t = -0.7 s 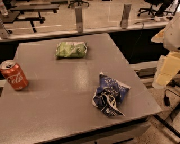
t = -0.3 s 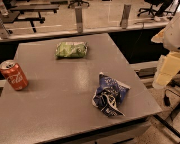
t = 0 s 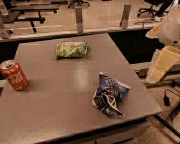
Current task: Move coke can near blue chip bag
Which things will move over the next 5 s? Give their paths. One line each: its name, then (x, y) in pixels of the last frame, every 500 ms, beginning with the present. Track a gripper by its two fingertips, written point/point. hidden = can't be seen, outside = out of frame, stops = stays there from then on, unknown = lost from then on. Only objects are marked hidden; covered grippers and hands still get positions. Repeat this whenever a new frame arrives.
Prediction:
red coke can: (14, 75) (14, 75) (14, 75) (14, 75) (14, 75) (14, 75) (14, 75) (14, 75) (14, 75) (14, 75) (22, 72)
robot gripper with yellow fingers: (151, 82)/(149, 74) (123, 75)/(122, 67) (89, 75)/(89, 67) (57, 78)/(57, 70) (28, 82)/(29, 73) (13, 85)/(15, 76) (3, 89)/(6, 79) (3, 90)/(7, 78) (4, 86)/(8, 74) (6, 80)/(10, 69) (15, 75)/(18, 65)

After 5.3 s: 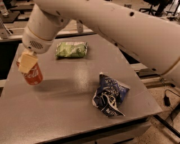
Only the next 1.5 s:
red coke can: (30, 70) (52, 72) (68, 74) (77, 77)
robot gripper with yellow fingers: (24, 72)/(26, 62) (48, 73)/(49, 63) (65, 75)/(66, 66) (74, 78)/(75, 68)

